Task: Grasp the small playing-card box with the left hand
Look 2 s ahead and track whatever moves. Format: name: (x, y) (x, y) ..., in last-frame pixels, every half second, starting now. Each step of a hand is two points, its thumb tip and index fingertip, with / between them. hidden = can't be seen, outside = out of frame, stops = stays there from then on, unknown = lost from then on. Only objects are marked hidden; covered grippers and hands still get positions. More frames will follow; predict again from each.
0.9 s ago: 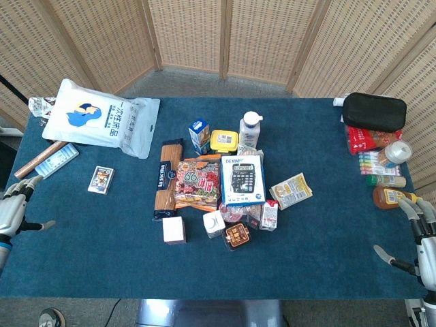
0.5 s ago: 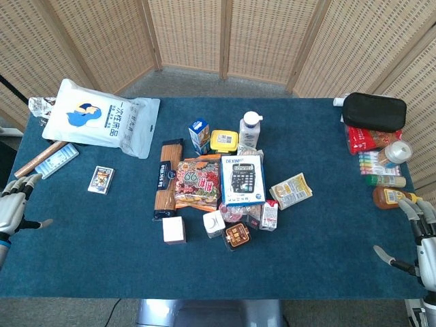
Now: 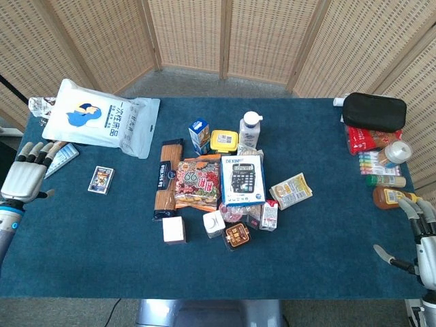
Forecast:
small playing-card box: (101, 180) (101, 180) (101, 180) (101, 182) (96, 161)
left robot hand: (54, 191)/(61, 142) (87, 198)/(101, 159) (99, 198)/(112, 158) (99, 198)/(108, 166) (98, 179)/(104, 144)

